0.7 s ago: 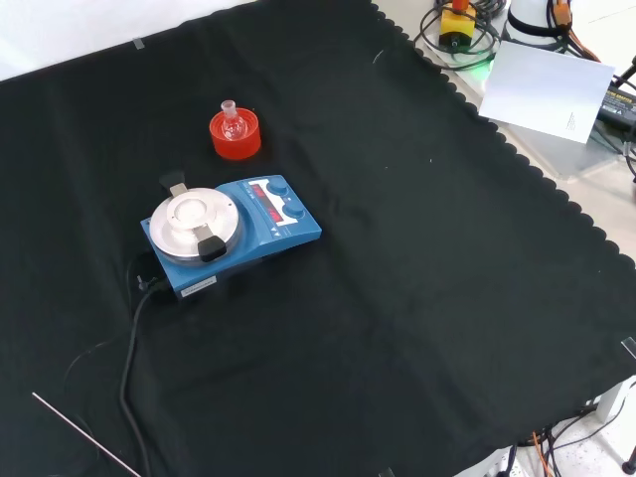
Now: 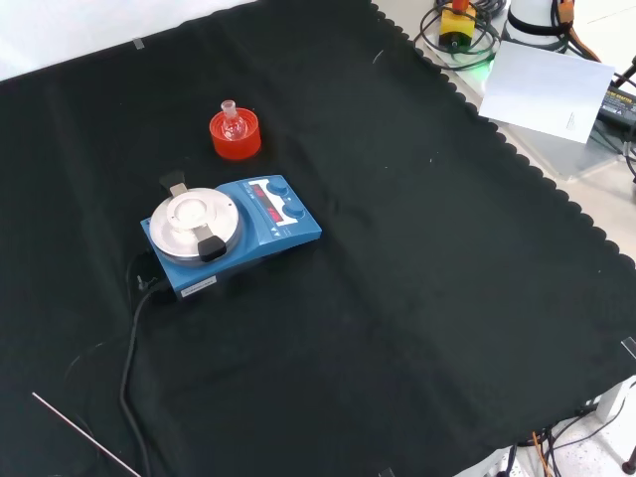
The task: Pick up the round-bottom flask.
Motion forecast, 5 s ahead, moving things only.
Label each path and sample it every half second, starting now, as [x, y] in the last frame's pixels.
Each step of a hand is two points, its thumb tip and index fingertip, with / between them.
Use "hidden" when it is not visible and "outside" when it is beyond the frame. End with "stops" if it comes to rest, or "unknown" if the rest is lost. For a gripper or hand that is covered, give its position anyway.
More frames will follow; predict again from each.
white robot hand: outside outside outside outside outside [262, 22]/[206, 8] [260, 43]/[206, 28] [259, 59]/[207, 45] [255, 69]/[206, 55] [251, 83]/[204, 70] [247, 99]/[202, 87]

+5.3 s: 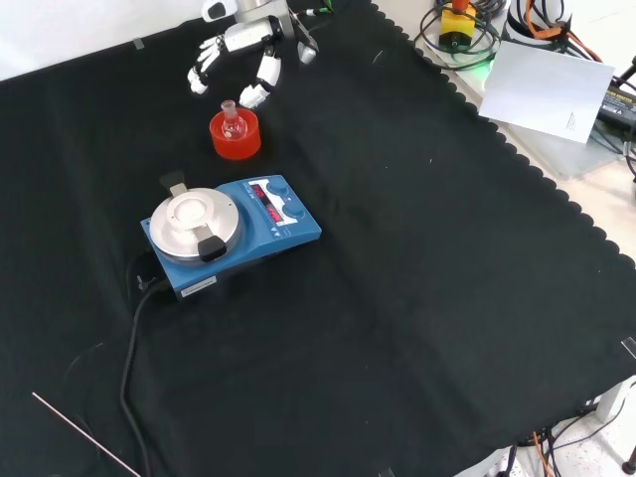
glass round-bottom flask: [233, 122] [233, 122] [233, 122] [233, 122] [233, 122] [233, 122] [233, 122] [232, 122] [231, 120] [229, 106] [226, 93]
white robot hand: [244, 101]/[201, 89] [242, 109]/[201, 99] [241, 112]/[202, 104] [243, 114]/[207, 109] [243, 116]/[213, 111] [242, 116]/[216, 111] [240, 114]/[215, 109] [238, 114]/[215, 110] [234, 110]/[216, 108] [234, 100]/[215, 94] [233, 90]/[214, 80]

